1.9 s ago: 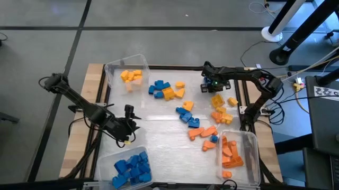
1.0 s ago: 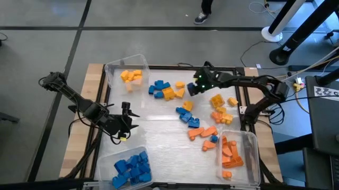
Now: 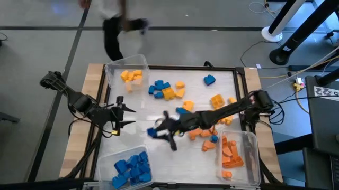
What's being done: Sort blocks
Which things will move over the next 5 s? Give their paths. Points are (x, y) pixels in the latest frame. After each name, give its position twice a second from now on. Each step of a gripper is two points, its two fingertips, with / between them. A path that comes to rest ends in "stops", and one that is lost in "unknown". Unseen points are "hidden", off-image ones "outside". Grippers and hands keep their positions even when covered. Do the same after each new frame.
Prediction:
blue block: (152, 132) (144, 148) (138, 158) (136, 160) stops
robot's left gripper: (136, 112)/(136, 121) (136, 111)/(135, 120) (136, 111)/(135, 120) (136, 111)/(135, 120) (136, 112)/(135, 120) (136, 112)/(136, 120) (144, 110)/(144, 118) (159, 100)/(159, 107) (168, 91)/(170, 97) (169, 91)/(170, 97) (165, 91)/(167, 97)
robot's right gripper: (152, 136)/(152, 131) (143, 162)/(140, 157) (142, 161)/(139, 156) (141, 160)/(137, 152) (145, 161)/(138, 154) (147, 147)/(142, 140) (169, 116)/(167, 108) (193, 99)/(192, 90) (198, 97)/(197, 90) (205, 103)/(204, 96) (203, 107)/(202, 100)

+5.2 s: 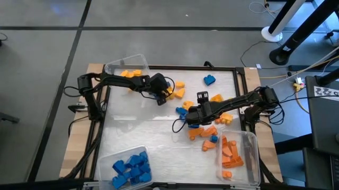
small blue block: hidden (151, 98) (140, 101) stops
large yellow block: (168, 93) (167, 92) (166, 91) (162, 82) (145, 71) (136, 70) (136, 73) stops
large yellow block: (218, 101) (218, 101) (218, 101) (218, 101) (218, 101) (218, 101) (218, 101) (218, 101) (219, 102) (220, 102) (207, 97)
robot's left gripper: (165, 91)/(167, 97) (164, 95)/(165, 98) (164, 96)/(164, 97) (164, 91)/(164, 91) (144, 76)/(145, 76) (133, 72)/(134, 73) (130, 70)/(133, 74) stops
robot's right gripper: (202, 107)/(201, 100) (202, 107)/(201, 100) (202, 107)/(201, 100) (208, 104)/(208, 97) (211, 93)/(213, 86) (216, 91)/(219, 85) (219, 97)/(221, 90) (217, 96)/(221, 90) (217, 95)/(220, 89) (219, 99)/(222, 93) (221, 97)/(221, 96)

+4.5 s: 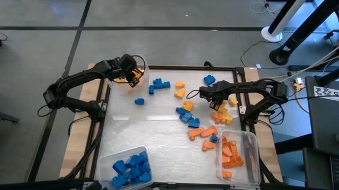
large yellow block: (220, 102) (206, 96) (193, 90) (177, 83) (154, 72) (140, 66) (137, 66) stops
robot's left gripper: (130, 70)/(133, 74) (130, 70)/(133, 74) (130, 71)/(133, 75) (128, 82)/(130, 87) (130, 89)/(132, 93) (131, 92)/(132, 97) (131, 94)/(132, 98) (131, 95)/(133, 99) (134, 108)/(133, 112) (130, 114)/(129, 118) (135, 87)/(136, 92)
robot's right gripper: (219, 99)/(222, 93) (221, 97)/(221, 96) (213, 92)/(213, 91) (176, 77)/(176, 76) (153, 65)/(153, 64) (138, 58)/(139, 57) (138, 59)/(139, 59) stops

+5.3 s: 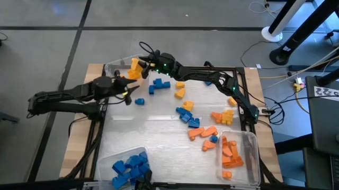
large yellow block: (137, 65) (136, 66) (137, 72) stops
robot's left gripper: (137, 81)/(139, 86) (139, 72)/(141, 77) (133, 70)/(136, 74) (130, 79)/(132, 83) (120, 112)/(116, 116) (120, 129)/(116, 132) (126, 136)/(123, 139) (133, 121)/(133, 125) (135, 112)/(135, 117) (139, 108)/(140, 113) (142, 105)/(142, 110)
robot's right gripper: (137, 60)/(139, 57) (136, 61)/(139, 58) (134, 66)/(136, 63) (133, 64)/(135, 60) (133, 69)/(133, 64) (137, 81)/(134, 76) (140, 102)/(135, 98) (144, 120)/(138, 116) (139, 111)/(135, 108) (142, 100)/(142, 99) (159, 98)/(158, 98)

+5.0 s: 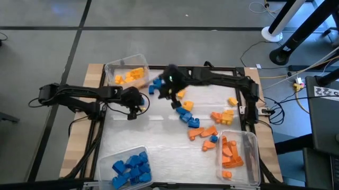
small blue block: (139, 101) hidden hidden hidden hidden (141, 99) (133, 122) (123, 152) hidden hidden hidden
clear bin of blue blocks: (125, 169) (125, 169) (125, 169) (125, 169) (125, 169) (125, 169) (125, 169) (125, 169) (124, 169) (123, 167) (122, 162)
robot's left gripper: (142, 105)/(142, 110) (141, 100)/(141, 105) (141, 100)/(141, 104) (142, 97)/(143, 104) (142, 98)/(143, 104) (143, 97)/(143, 101) (136, 122)/(134, 125) (129, 155)/(124, 159) (131, 162)/(128, 167) (130, 159)/(126, 166) (125, 153)/(121, 159)
robot's right gripper: (159, 98)/(158, 98) (175, 97)/(175, 96) (176, 97)/(175, 96) (176, 97)/(175, 96) (175, 97)/(175, 96) stops

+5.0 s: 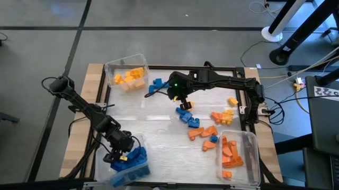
blue block: (133, 156) (134, 159) (134, 159) (134, 159) (134, 159) (133, 158) (132, 157) (128, 158) (124, 158) (121, 159) (120, 158)
clear bin of blue blocks: (122, 162) (124, 166) (124, 169) (124, 169) (123, 168) (122, 167) (121, 167) (117, 167) (114, 167) (112, 167) (111, 167)
robot's left gripper: (125, 153)/(121, 159) (127, 156)/(123, 163) (128, 157)/(124, 164) (124, 150)/(122, 157) (125, 144)/(124, 151) (125, 147)/(124, 155) (122, 146)/(121, 147) (115, 146)/(115, 147) (118, 145)/(117, 150) (118, 140)/(117, 146) (127, 120)/(126, 127)
robot's right gripper: (173, 96)/(173, 95) (173, 96)/(173, 95) (173, 96)/(173, 95) (173, 96)/(173, 95) (173, 96)/(173, 95) (173, 96)/(173, 95) (173, 96)/(173, 95) (173, 96)/(173, 95) (173, 96)/(173, 95) (174, 93)/(174, 92) (179, 101)/(179, 100)

